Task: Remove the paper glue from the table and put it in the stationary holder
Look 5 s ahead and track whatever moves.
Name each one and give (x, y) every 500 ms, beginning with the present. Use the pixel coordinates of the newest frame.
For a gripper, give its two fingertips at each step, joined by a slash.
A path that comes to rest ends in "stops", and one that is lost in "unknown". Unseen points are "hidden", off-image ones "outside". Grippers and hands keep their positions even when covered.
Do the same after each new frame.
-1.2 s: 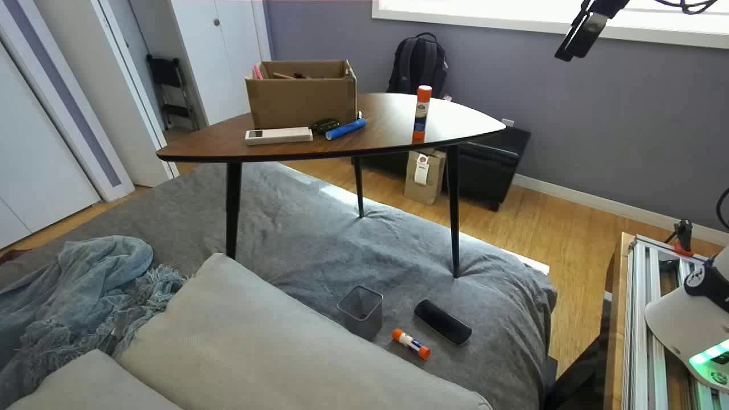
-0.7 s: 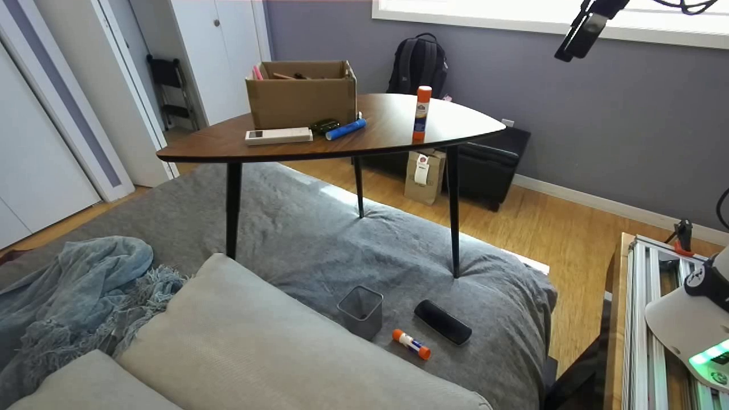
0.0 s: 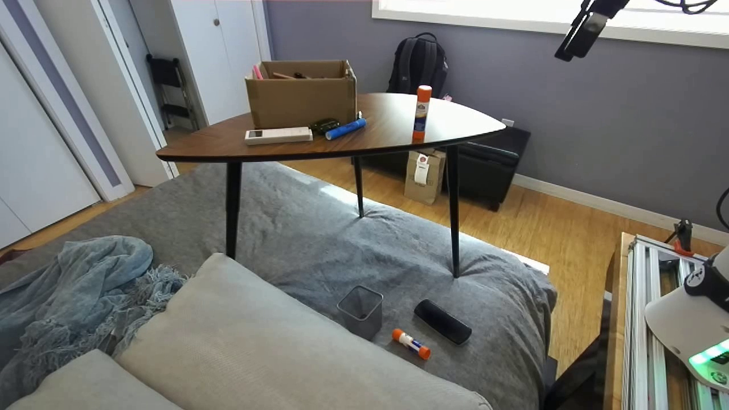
orange-capped glue stick: (421, 114) (421, 114) (421, 114) (421, 114) (421, 114) (421, 114) (423, 113) (428, 109) (436, 103) (430, 132) (409, 212)
gripper: (560, 59)/(569, 55) (532, 77)/(532, 78) (479, 100)/(466, 105) (452, 105)/(432, 114) (449, 102)/(425, 113) (436, 107)/(415, 114) (424, 113)/(415, 116) (431, 112)/(421, 114) (438, 101)/(430, 104) (435, 110)/(428, 113) (411, 204)/(404, 213)

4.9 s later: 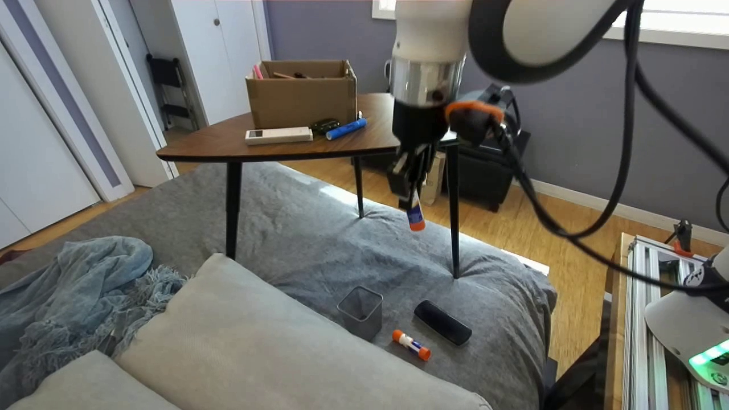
orange-capped glue stick: (411, 205) (395, 245) (386, 255) (379, 267) (366, 284) (357, 298) (354, 302) (352, 300) (346, 307) stops
grey mesh stationery holder: (361, 312) (361, 312) (361, 312) (361, 312) (361, 312) (361, 312) (359, 312) (355, 311) (345, 305) stops
gripper: (413, 196)/(406, 204) (397, 242)/(389, 251) (389, 252)/(381, 261) (385, 260)/(377, 268) (369, 280)/(360, 286) (360, 290)/(351, 296) (362, 302)/(353, 308) (367, 291)/(347, 305) (367, 269)/(340, 287) (382, 254)/(356, 277) (410, 223)/(387, 246)

